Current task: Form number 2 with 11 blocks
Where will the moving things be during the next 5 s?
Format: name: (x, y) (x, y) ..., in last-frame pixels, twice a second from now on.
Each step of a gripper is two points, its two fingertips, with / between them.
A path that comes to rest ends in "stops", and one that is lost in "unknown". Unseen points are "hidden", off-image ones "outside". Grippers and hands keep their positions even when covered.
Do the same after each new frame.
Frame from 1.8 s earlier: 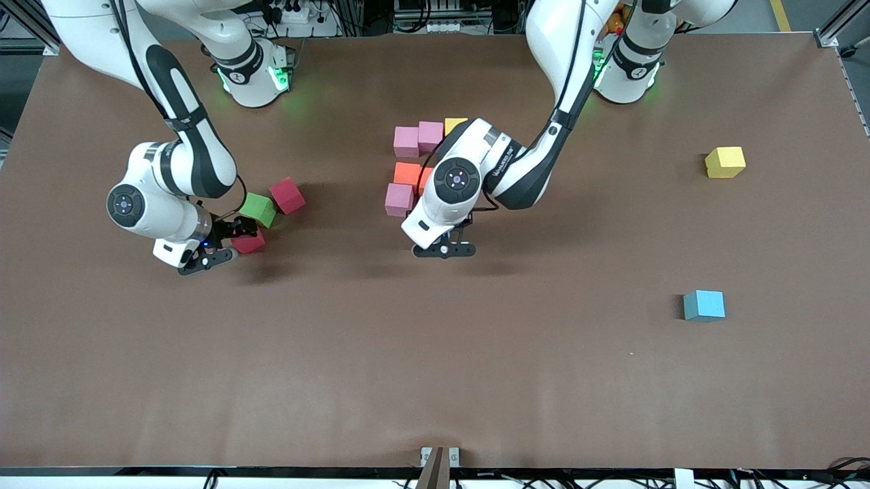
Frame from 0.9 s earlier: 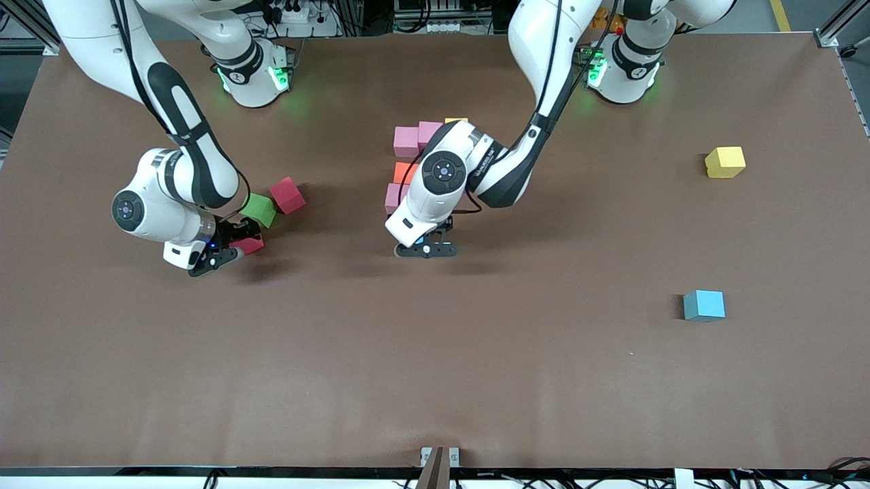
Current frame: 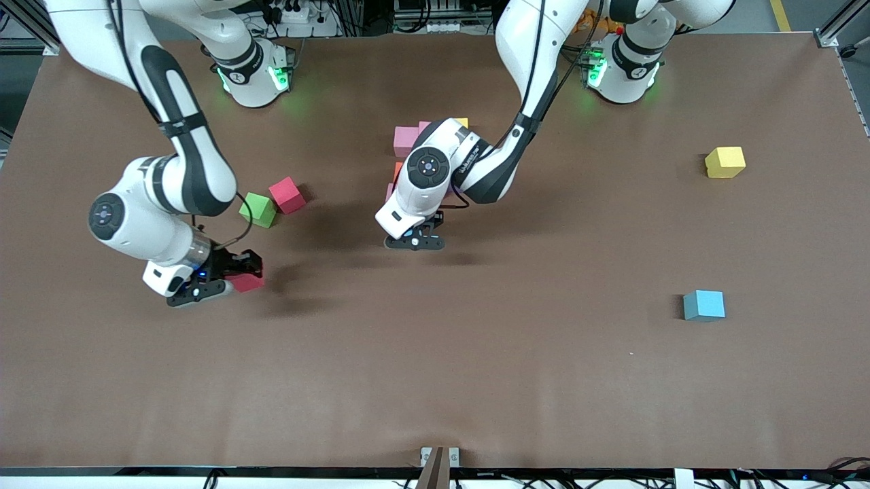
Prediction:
red cube: (245, 276) (273, 272) (286, 269) stops
robot's right gripper: (237, 281)/(259, 274) (271, 275)/(292, 272) stops

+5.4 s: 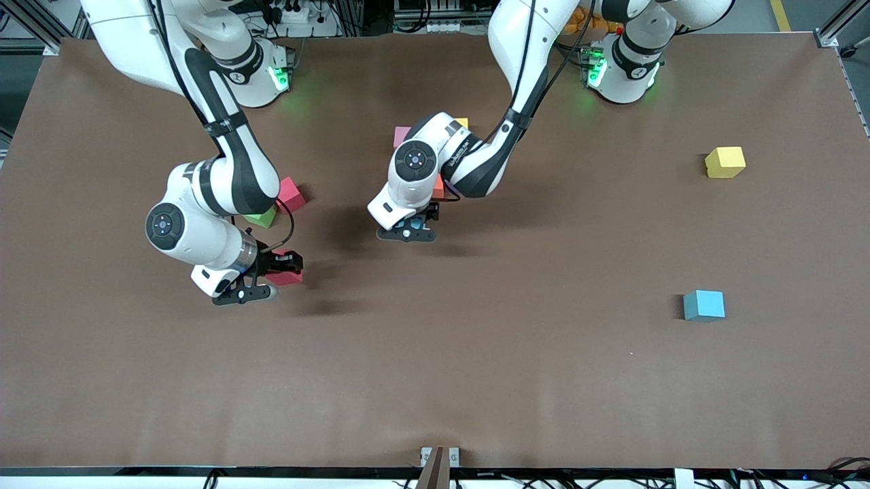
red cube: (284, 270) hidden hidden hidden hidden (446, 224) (441, 223) (435, 223) (431, 223) (428, 223) (424, 224)
robot's left gripper: (387, 217)/(423, 219) (404, 216)/(442, 218) (463, 228)/(505, 230) (541, 238)/(587, 241) (604, 248)/(653, 248) (635, 246)/(687, 244) (670, 251)/(720, 245) (681, 252)/(727, 249) stops
robot's right gripper: (277, 274)/(299, 270) (279, 273)/(300, 270) (298, 271)/(319, 264) (380, 253)/(398, 238) (426, 251)/(438, 231) (446, 238)/(451, 216) (449, 232)/(451, 211) (446, 230)/(448, 209) (436, 232)/(438, 212) (431, 234)/(433, 214) (424, 236)/(426, 215)

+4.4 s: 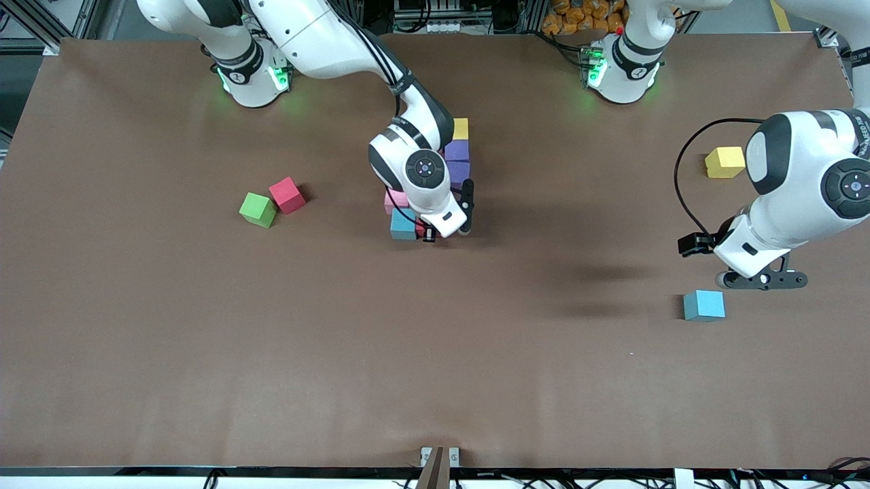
blue cube: (704, 306) (704, 306) (704, 306) (704, 306) (704, 306) (704, 306) (704, 306) (704, 306) (704, 306) (705, 307) (687, 306)
robot's left gripper: (686, 254)/(731, 253) (686, 254)/(731, 253) (685, 253)/(730, 253) (684, 255)/(729, 256) (689, 256)/(734, 256) (701, 266)/(744, 265) (702, 287)/(744, 284) (699, 300)/(740, 299) (692, 303)/(732, 304) (696, 304)/(722, 305) (694, 301)/(718, 304)
robot's right gripper: (432, 234)/(434, 214) (424, 236)/(426, 215) (423, 236)/(425, 216) (420, 242)/(423, 212) (416, 246)/(420, 213) (370, 252)/(384, 215) (267, 236)/(308, 214) (90, 237)/(141, 236) (59, 212)/(109, 215) (58, 202)/(108, 205) (58, 200)/(108, 202)

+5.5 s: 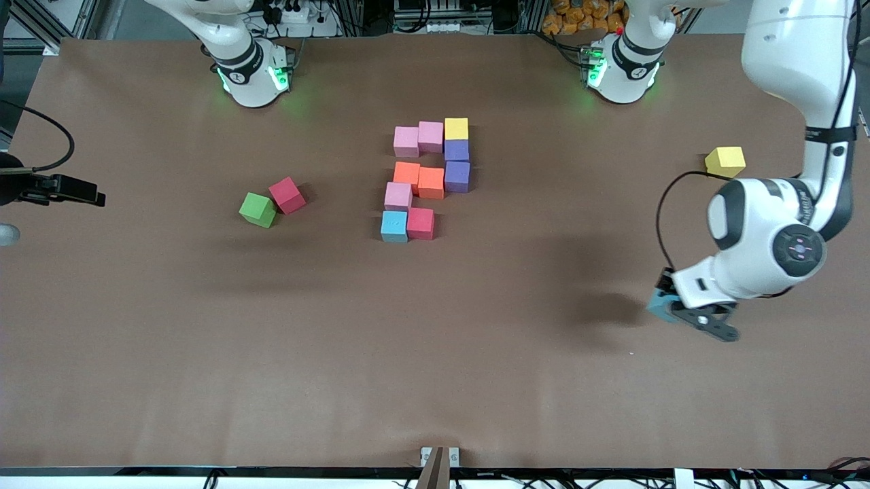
blue cube: (669, 304) (592, 288) (537, 265) (510, 252) (492, 242) (474, 233) (462, 228) (453, 225) stops
robot's left gripper: (663, 294)/(685, 305) (583, 279)/(602, 296) (535, 257)/(548, 277) (510, 239)/(519, 259) (487, 228)/(491, 248) (475, 220)/(477, 239) (465, 219)/(464, 238) (456, 215)/(455, 233) stops

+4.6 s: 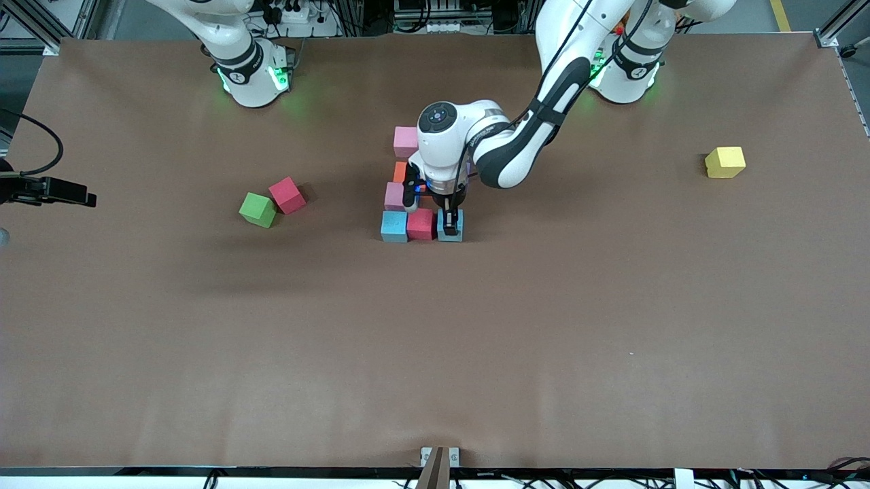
robot's left gripper: (453, 216)/(453, 233) (451, 216)/(451, 233) (449, 216)/(449, 233) (448, 216)/(448, 234) (446, 211)/(446, 235) (445, 208)/(445, 237) (443, 209)/(444, 239) (453, 209)/(460, 240) (499, 207)/(524, 239) (583, 210)/(630, 232) (649, 204)/(707, 213)
robot's right gripper: (44, 200)/(94, 202) (44, 200)/(94, 202) (44, 201)/(94, 202) (44, 201)/(94, 202) (44, 201)/(94, 202) (44, 201)/(94, 202) (44, 201)/(94, 202) (51, 200)/(101, 203) (59, 199)/(111, 201) (54, 184)/(107, 183) (53, 188)/(107, 185)

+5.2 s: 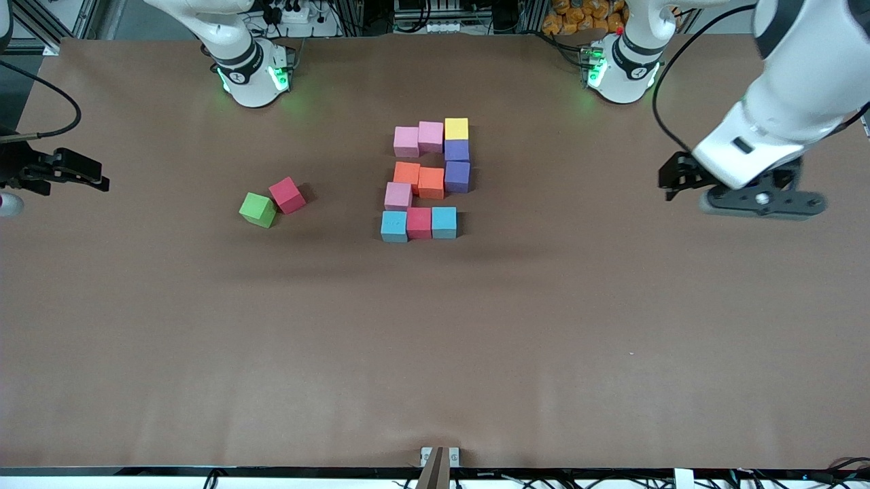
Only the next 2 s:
robot's left gripper: (670, 197)/(729, 201) (712, 186)/(772, 183) (715, 179)/(773, 173) (714, 176)/(774, 175) (713, 171)/(773, 171)

